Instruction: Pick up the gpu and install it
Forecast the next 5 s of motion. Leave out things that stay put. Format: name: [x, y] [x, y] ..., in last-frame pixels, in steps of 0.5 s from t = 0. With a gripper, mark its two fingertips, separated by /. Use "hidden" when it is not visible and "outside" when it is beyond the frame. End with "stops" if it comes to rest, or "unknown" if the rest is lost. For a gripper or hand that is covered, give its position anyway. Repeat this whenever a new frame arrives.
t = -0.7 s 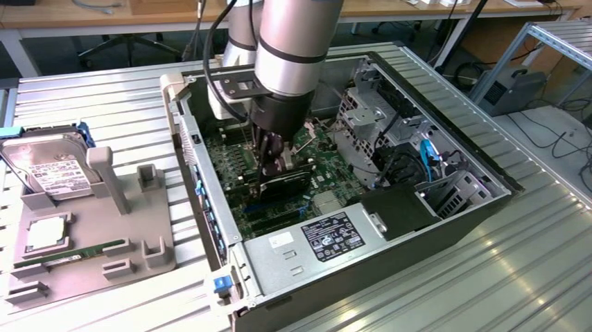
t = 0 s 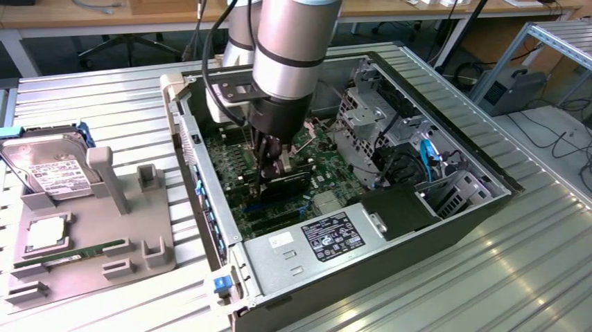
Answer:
gripper: [262, 181]/[262, 181] [262, 182]/[262, 182] [262, 182]/[262, 183] [261, 180]/[261, 181] [260, 179]/[260, 180] [259, 181]/[260, 181] [259, 182]/[259, 183] [258, 183]/[258, 183] [258, 181]/[258, 181] [261, 175]/[261, 176] [272, 172]/[272, 172]

